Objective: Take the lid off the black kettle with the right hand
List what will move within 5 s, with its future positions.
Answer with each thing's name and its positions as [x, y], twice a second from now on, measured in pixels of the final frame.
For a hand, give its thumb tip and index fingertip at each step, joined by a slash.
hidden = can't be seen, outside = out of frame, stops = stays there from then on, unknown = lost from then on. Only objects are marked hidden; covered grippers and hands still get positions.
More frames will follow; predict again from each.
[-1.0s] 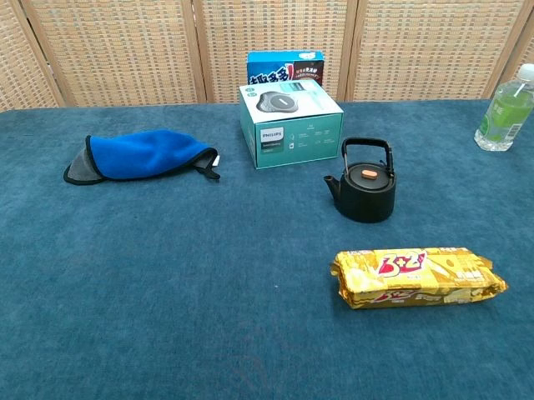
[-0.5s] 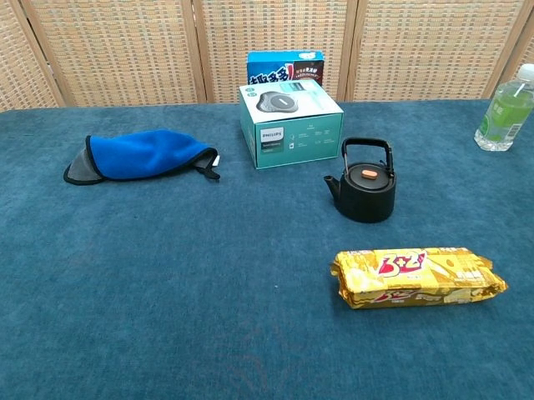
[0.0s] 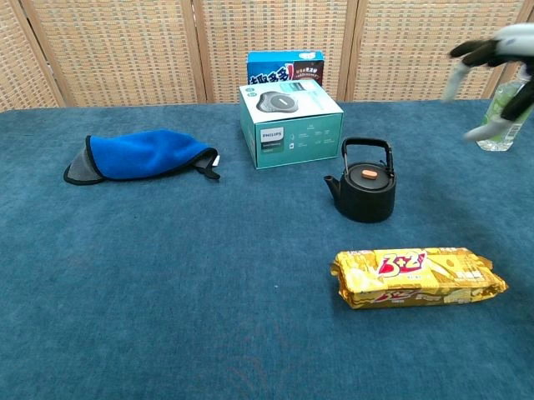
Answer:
black kettle lid with orange knob: [369, 177] [369, 177] [369, 177] [369, 177] [369, 177] [368, 177] [368, 169] [360, 161] [335, 210] [330, 230] [330, 233]
five-fingered robot hand: [466, 137]/[446, 100] [408, 153]/[397, 133] [375, 169]/[370, 160] [368, 174]/[364, 167] [370, 177]/[366, 171] [370, 176]/[366, 171] [371, 167]/[365, 161] [366, 159]/[356, 152] [352, 203]/[333, 188] [400, 198]/[344, 133] outside

